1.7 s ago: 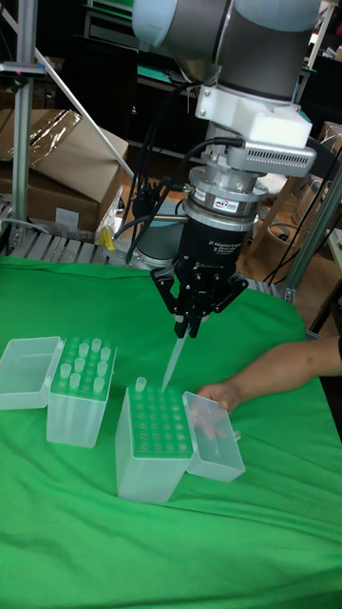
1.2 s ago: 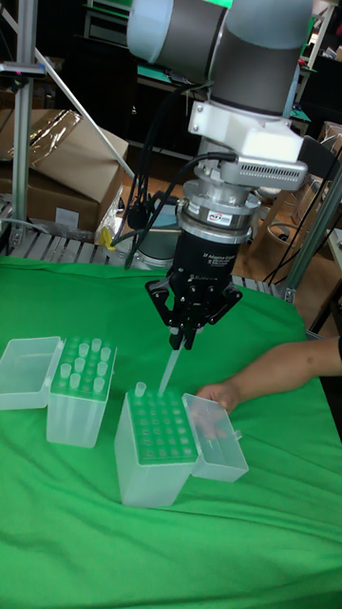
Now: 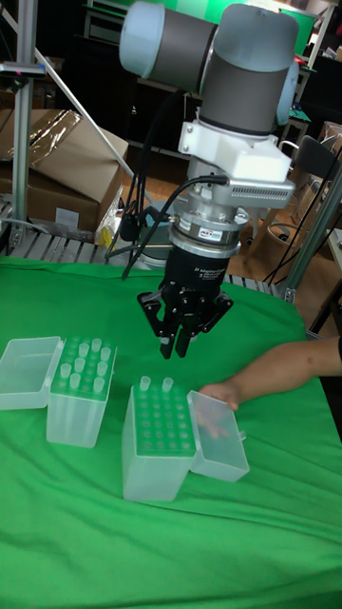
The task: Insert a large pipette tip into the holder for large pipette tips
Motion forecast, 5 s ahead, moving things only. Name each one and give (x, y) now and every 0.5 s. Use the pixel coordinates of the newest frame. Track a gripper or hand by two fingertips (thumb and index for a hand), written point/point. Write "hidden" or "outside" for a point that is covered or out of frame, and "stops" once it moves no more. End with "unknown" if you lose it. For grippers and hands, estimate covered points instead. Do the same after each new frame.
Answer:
large translucent pipette tip: (161, 404) (163, 400) (164, 396) stops
clear lidded tip box with nearly empty green rack: (176, 441) (175, 435) (174, 430) stops
black two-finger gripper: (166, 358)/(181, 356) (146, 358)/(164, 357) (130, 359)/(150, 357) (149, 364)/(171, 363) (165, 368)/(188, 367) (174, 379)/(198, 378) (183, 390)/(208, 388) (186, 395)/(211, 392) (166, 373)/(190, 369) (145, 351)/(169, 347) (129, 339)/(152, 335)
human hand: (234, 409)/(198, 411) (234, 408)/(199, 410) (234, 407)/(200, 409) (231, 404)/(200, 410) stops

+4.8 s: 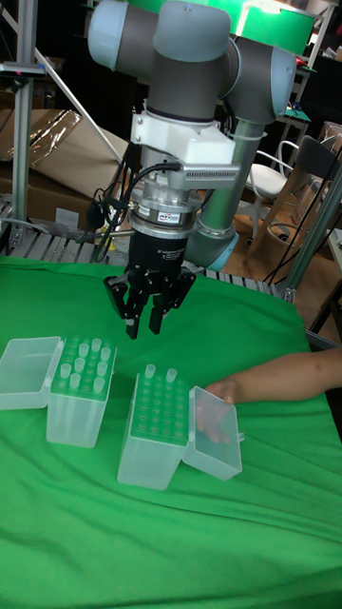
black two-finger gripper: (133, 338)/(156, 333) (122, 341)/(145, 337) (112, 344)/(134, 340) (103, 346)/(125, 342) (102, 344)/(124, 341) (101, 343)/(123, 339) (99, 347)/(121, 343) (95, 355)/(117, 351) (96, 356)/(117, 353) (96, 358)/(116, 355) (97, 360)/(115, 357)

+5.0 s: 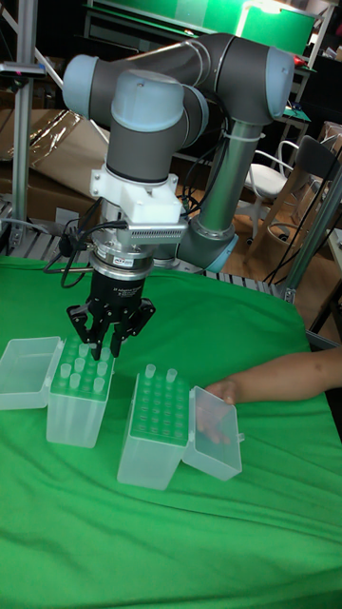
large translucent pipette tip: (100, 375) (100, 374) (100, 373) (99, 372) (101, 357) (102, 347) (102, 343) (103, 339) (106, 330) (109, 320) (114, 311)
large translucent pipette tip: (92, 366) (92, 366) (91, 365) (91, 365) (89, 363) (88, 362) (88, 364) (89, 365) (88, 366) (87, 368) (84, 368)
clear lidded tip box with green rack and several tips: (62, 386) (61, 386) (61, 386) (60, 386) (60, 385) (60, 386) (62, 389) (63, 391) (63, 393) (62, 395) (60, 396)
black two-finger gripper: (97, 360)/(115, 357) (98, 359)/(114, 357) (98, 358)/(112, 357) (99, 357)/(111, 356) (101, 342)/(112, 341) (102, 331)/(113, 330) (102, 327)/(114, 326) (103, 322)/(115, 321) (107, 311)/(120, 311) (112, 298)/(125, 298) (118, 287)/(130, 287)

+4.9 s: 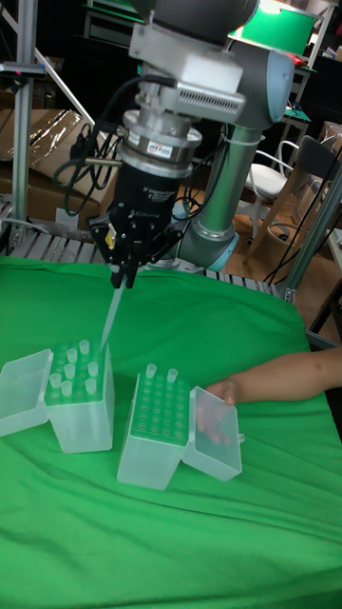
large translucent pipette tip: (112, 312) (119, 307) (125, 302) (135, 302) (157, 320) (179, 337) (194, 351) (199, 358) (202, 363) (199, 360) (197, 360)
large translucent pipette tip: (86, 369) (76, 367) (65, 366) (57, 365) stops
clear lidded tip box with green rack and several tips: (61, 397) (56, 396) (50, 395) (45, 394) stops
black two-finger gripper: (116, 288)/(129, 288) (124, 283)/(136, 284) (131, 279)/(144, 279) (142, 279)/(154, 279) (164, 296)/(177, 297) (186, 314)/(199, 315) (202, 328)/(214, 328) (206, 335)/(219, 336) (209, 341)/(222, 341) (207, 337)/(219, 337) (205, 337)/(217, 337)

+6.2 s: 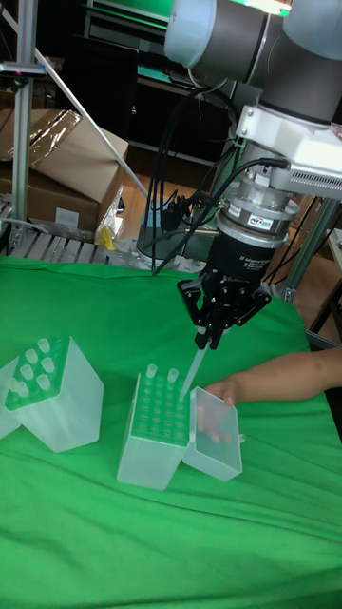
large translucent pipette tip: (193, 371) (184, 389) (176, 407) (173, 414) stops
large translucent pipette tip: (57, 365) (57, 365) (57, 365) (65, 368) (79, 372) (92, 376) (95, 377) stops
clear lidded tip box with green rack and several tips: (45, 394) (45, 394) (45, 394) (49, 395) (56, 397) (63, 398) stops
black two-finger gripper: (201, 349)/(213, 349) (191, 355)/(205, 355) (182, 361)/(196, 361) (173, 366)/(188, 364) (165, 368)/(182, 366) (156, 371)/(175, 367) (138, 363)/(158, 359) (118, 352)/(138, 350) (97, 341)/(118, 340) (96, 344)/(116, 343) (94, 347)/(114, 346)
human hand: (230, 404)/(200, 411) (210, 391)/(192, 404) (191, 379)/(184, 398) (180, 371)/(173, 389) (175, 366)/(161, 378) (171, 361)/(149, 367) (187, 371)/(165, 375) (208, 384)/(187, 387) (229, 398)/(210, 399) stops

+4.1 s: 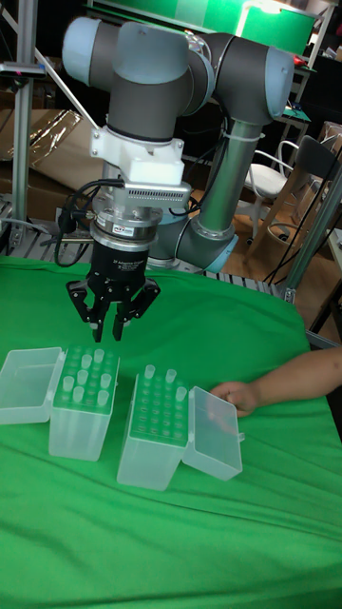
black two-finger gripper: (97, 341)/(118, 340) (96, 345)/(116, 343) (94, 348)/(114, 346) (92, 351)/(112, 349) (91, 355)/(110, 353) (90, 357)/(109, 355) (90, 359)/(109, 357) (91, 360)/(108, 359) (93, 362)/(107, 361) (94, 364)/(106, 363) (95, 356)/(106, 355)
human hand: (229, 398)/(210, 399) (230, 399)/(211, 400) (231, 400)/(211, 401) (232, 400)/(212, 401) (232, 400)/(212, 401) (233, 403)/(211, 404) (234, 406)/(211, 407) stops

